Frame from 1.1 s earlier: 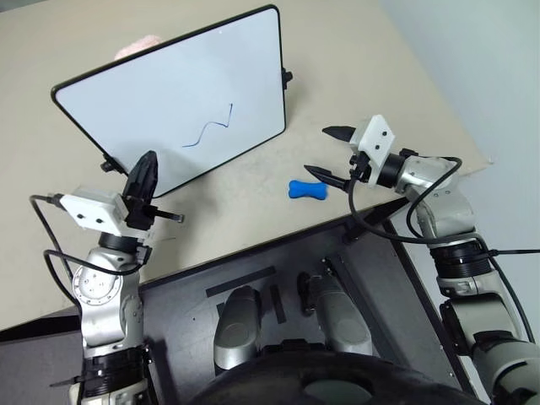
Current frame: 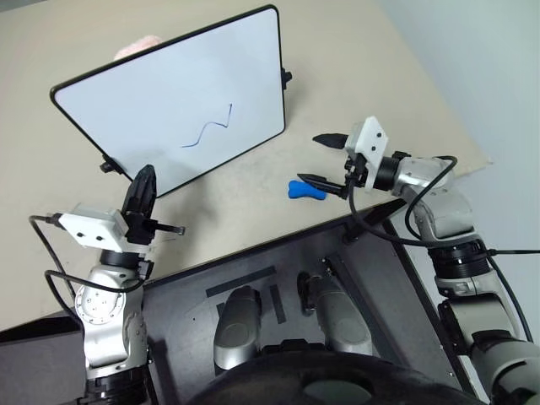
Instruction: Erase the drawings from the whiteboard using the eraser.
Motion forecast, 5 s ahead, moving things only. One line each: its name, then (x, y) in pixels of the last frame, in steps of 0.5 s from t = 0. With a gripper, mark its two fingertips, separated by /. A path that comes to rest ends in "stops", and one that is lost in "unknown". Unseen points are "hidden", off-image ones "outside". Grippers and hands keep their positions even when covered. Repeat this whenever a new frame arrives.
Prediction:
blue bone-shaped eraser: (307, 190) (307, 190) (307, 189) (305, 177) (278, 144) (239, 116) (236, 89) (240, 132) (237, 128) (234, 124) (229, 126)
left gripper: (148, 165)/(153, 166) (153, 162)/(158, 164) (159, 160)/(164, 161) (163, 161)/(168, 163) (164, 166)/(169, 167) (164, 169)/(169, 170) (165, 166)/(170, 168) (166, 162)/(171, 164) stops
right gripper: (297, 175)/(312, 138) (297, 193)/(306, 162) (299, 198)/(307, 179) (300, 183)/(303, 172) (273, 144)/(276, 142) (235, 106)/(236, 120) (233, 78)/(236, 94) (235, 123)/(239, 136) (233, 118)/(236, 132) (230, 113)/(233, 127) (225, 115)/(229, 130)

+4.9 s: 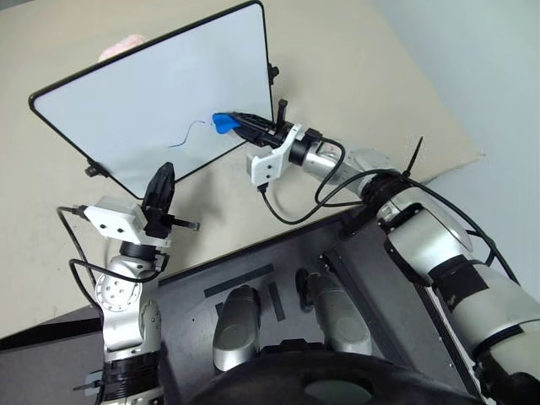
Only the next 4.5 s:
blue bone-shaped eraser: (230, 124) (224, 129) (210, 127) (196, 128) (201, 131) (177, 146) (200, 142) (237, 141) (277, 168) (296, 178)
left gripper: (167, 162)/(172, 164) (167, 160)/(172, 161) (168, 159)/(173, 160) (169, 159)/(174, 161) (169, 161)/(174, 162) (158, 164)/(163, 165) (153, 167)/(158, 168) (156, 166)/(161, 168) (161, 169)/(166, 170) (159, 176)/(164, 177)
right gripper: (227, 113)/(231, 127) (220, 118)/(224, 133) (207, 116)/(212, 131) (193, 118)/(199, 133) (199, 120)/(204, 135) (174, 135)/(181, 150) (196, 132)/(202, 146) (232, 134)/(237, 143) (271, 171)/(274, 160) (294, 180)/(302, 144)

